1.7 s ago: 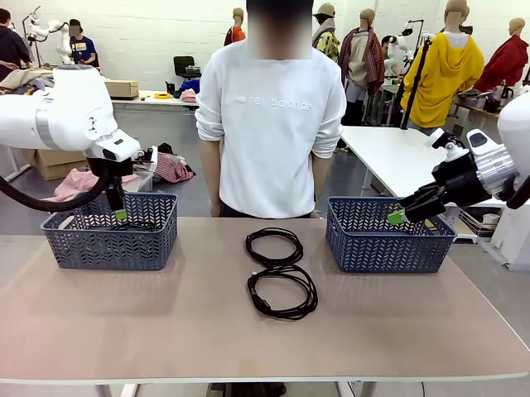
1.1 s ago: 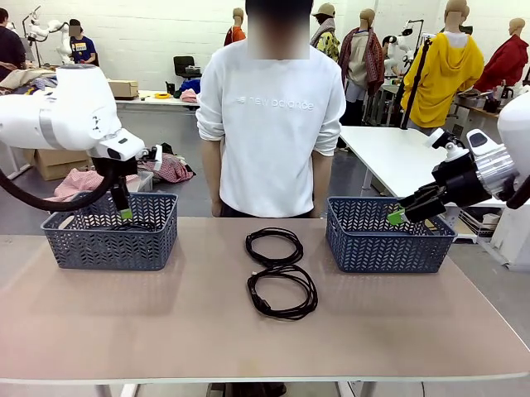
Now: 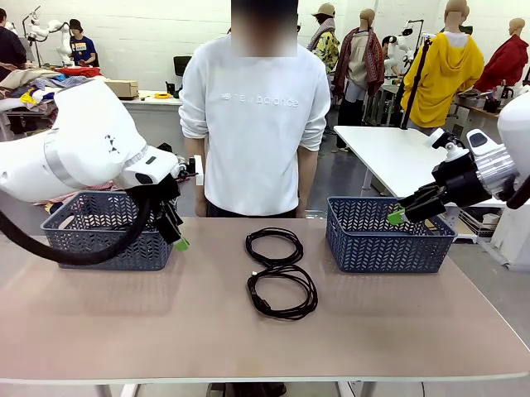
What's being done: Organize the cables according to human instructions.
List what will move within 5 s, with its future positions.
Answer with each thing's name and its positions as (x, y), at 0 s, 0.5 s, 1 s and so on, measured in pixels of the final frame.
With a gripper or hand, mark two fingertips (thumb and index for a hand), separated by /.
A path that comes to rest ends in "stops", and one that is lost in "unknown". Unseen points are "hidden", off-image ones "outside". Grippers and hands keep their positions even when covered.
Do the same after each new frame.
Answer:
hand on the left: (203, 217)/(200, 223) (198, 217)/(195, 223) (195, 217)/(192, 223) (193, 216)/(190, 223) (193, 216)/(189, 222) (193, 216)/(190, 222) (196, 216)/(192, 222) (200, 217)/(197, 222) stops
hand on the right: (299, 218)/(301, 224) (297, 218)/(300, 224) (298, 194)/(299, 200) (344, 189)/(354, 201) (376, 199)/(392, 213) (374, 200)/(388, 214) (371, 200)/(385, 215) (371, 201)/(384, 215) (371, 201)/(383, 215) outside outside
robot's right gripper: (400, 206)/(390, 219) (400, 206)/(390, 219) (400, 206)/(390, 219) (400, 206)/(390, 219) (400, 206)/(390, 219) (400, 206)/(390, 219) (400, 206)/(391, 219) (380, 211)/(369, 226) (352, 232)/(336, 251) (326, 246)/(310, 267) (323, 248)/(307, 268)

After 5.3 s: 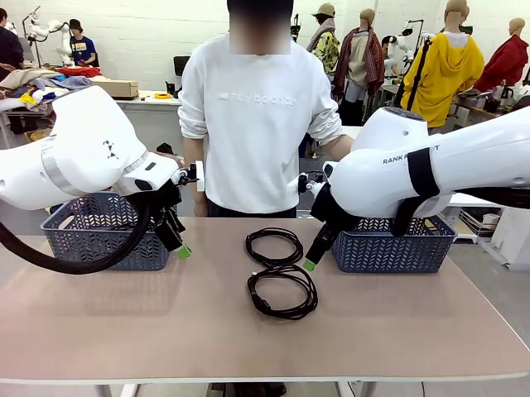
robot's right gripper: (324, 247)/(307, 268) (318, 253)/(300, 274) (294, 259)/(268, 275) (284, 262)/(256, 276) (285, 264)/(257, 277) (284, 276)/(253, 289) (274, 282)/(241, 293) (273, 287)/(239, 297) (273, 292)/(239, 300) (272, 297)/(243, 305) (261, 299)/(247, 302)

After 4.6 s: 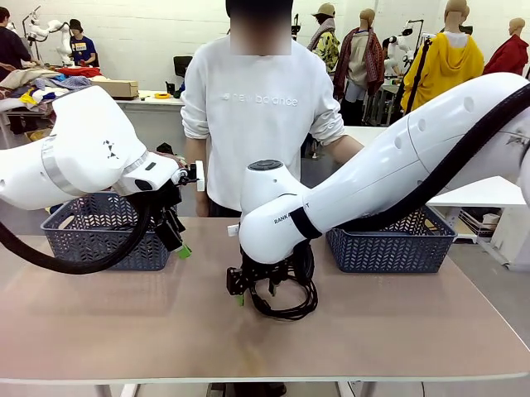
coiled black cable: (282, 292) (283, 291) (284, 290) (289, 280) (303, 249) (322, 213) (349, 193) (350, 192) (349, 193) (363, 193) (370, 195)
robot's right gripper: (270, 297)/(243, 304) (259, 299)/(249, 302) (257, 300)/(253, 301) (260, 288)/(256, 289) (278, 263)/(275, 264) (315, 236)/(313, 239) (355, 210)/(354, 212) (344, 214)/(344, 216) (346, 214)/(345, 217) (363, 212)/(363, 214) (373, 207)/(373, 209)

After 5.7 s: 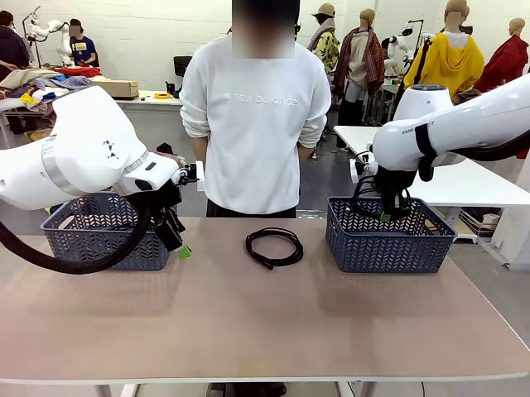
coiled black cable: (381, 198) (379, 215) (377, 232) (377, 239) stops
hand on the left: outside outside outside outside outside outside outside outside (205, 213)/(203, 218) (207, 206)/(200, 214) (162, 201)/(151, 213)
robot's right gripper: (385, 217)/(385, 219) (383, 217)/(384, 224) (385, 204)/(387, 221) (385, 202)/(389, 222) (386, 202)/(389, 223) (385, 202)/(389, 223) (385, 199)/(381, 220) (376, 201)/(363, 221) (367, 212)/(352, 231) stops

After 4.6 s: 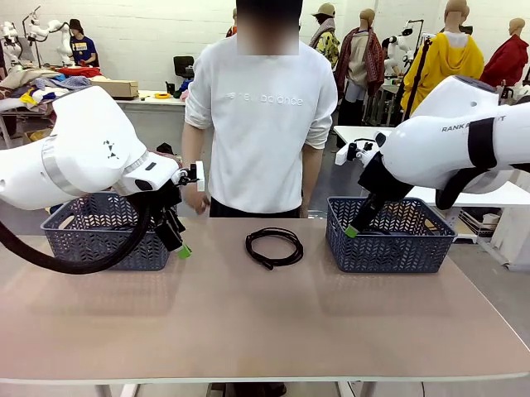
hand on the left: (208, 203)/(199, 213) (151, 200)/(139, 213) (139, 199)/(129, 214) (140, 199)/(131, 215) (149, 198)/(137, 217) stops
robot's left gripper: (186, 255)/(183, 231) (186, 255)/(183, 231) (186, 255)/(183, 231) (186, 255)/(183, 231) (190, 254)/(191, 229) (215, 248)/(226, 226) (231, 247)/(244, 227) (233, 248)/(247, 228) (235, 250)/(249, 230) (240, 257)/(257, 239) (242, 261)/(260, 245)

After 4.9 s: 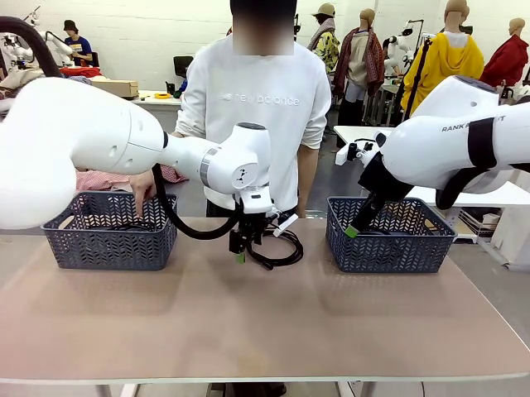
coiled black cable: (274, 247) (274, 247) (274, 247) (274, 247) (274, 247) (269, 246) (265, 242) (261, 222) (219, 188) (170, 171) (142, 178)
hand on the left: (151, 198)/(139, 218) (151, 198)/(140, 218) (151, 197)/(140, 216) (151, 197)/(141, 214) (152, 197)/(141, 213) (153, 196)/(143, 212) (153, 187)/(143, 200) (172, 176)/(163, 187) (197, 192)/(192, 200) (208, 205)/(206, 211) (207, 207)/(205, 213)
hand on the right: (299, 218)/(301, 224) (300, 218)/(302, 224) (300, 218)/(302, 224) (300, 218)/(302, 224) (300, 218)/(302, 224) (301, 218)/(303, 224) (302, 218)/(304, 224) (302, 218)/(304, 224) (301, 211)/(302, 218) (300, 205)/(300, 211) (296, 202)/(296, 209)
robot's left gripper: (242, 261)/(260, 245) (245, 263)/(262, 247) (246, 264)/(262, 249) (244, 265)/(261, 249) (248, 265)/(257, 256) (253, 260)/(254, 259) (253, 261)/(255, 259) (254, 241)/(256, 239) (224, 206)/(225, 203) (165, 191)/(166, 188) (138, 201)/(139, 198)

